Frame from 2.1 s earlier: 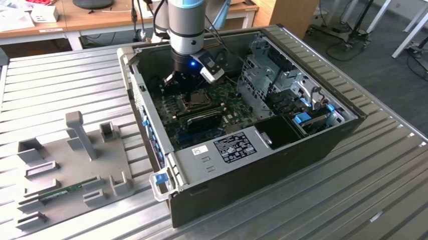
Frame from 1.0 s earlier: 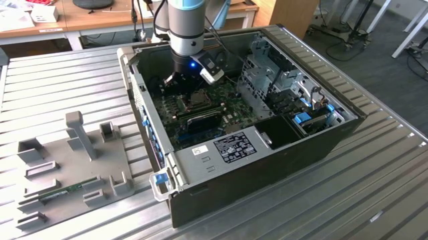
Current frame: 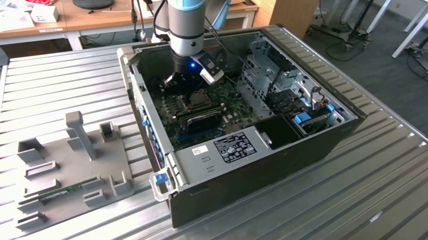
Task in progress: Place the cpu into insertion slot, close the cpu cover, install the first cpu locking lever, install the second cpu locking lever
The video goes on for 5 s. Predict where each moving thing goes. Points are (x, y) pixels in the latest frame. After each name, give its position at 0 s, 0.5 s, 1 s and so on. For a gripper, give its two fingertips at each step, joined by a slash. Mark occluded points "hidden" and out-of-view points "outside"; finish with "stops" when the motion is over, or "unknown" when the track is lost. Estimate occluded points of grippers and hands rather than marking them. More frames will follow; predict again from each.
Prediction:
black robot gripper: (187, 103)/(189, 102) (187, 103)/(189, 102) (187, 102)/(189, 102) (187, 102)/(189, 101) (187, 101)/(189, 101) (187, 101)/(189, 101) (187, 100)/(189, 99) (187, 97)/(190, 97) (187, 95)/(190, 94) (187, 92)/(190, 92) (187, 90)/(190, 89)

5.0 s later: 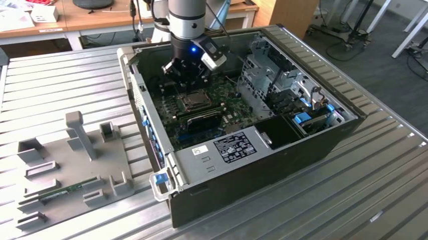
black robot gripper: (187, 90)/(190, 89) (189, 90)/(191, 89) (190, 89)/(193, 89) (192, 89)/(195, 88) (194, 89)/(196, 88) stops

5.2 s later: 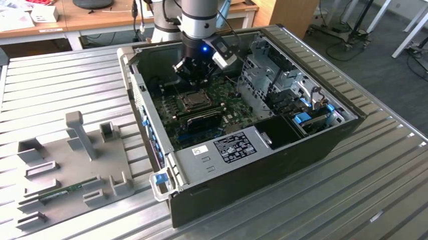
black robot gripper: (197, 90)/(199, 89) (197, 90)/(199, 89) (197, 90)/(199, 89) (197, 89)/(199, 88) (197, 88)/(199, 87) (196, 87)/(199, 87) (195, 87)/(198, 87) (193, 88)/(195, 87) (187, 89)/(190, 88) (183, 89)/(187, 88) (177, 90)/(185, 88)

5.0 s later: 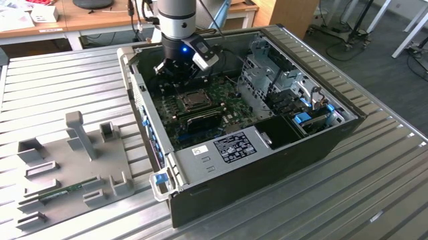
black robot gripper: (177, 90)/(185, 88) (174, 90)/(184, 88) (171, 91)/(182, 87) (170, 90)/(182, 86) (170, 88)/(183, 85) (170, 88)/(182, 85) (168, 88)/(180, 85) stops

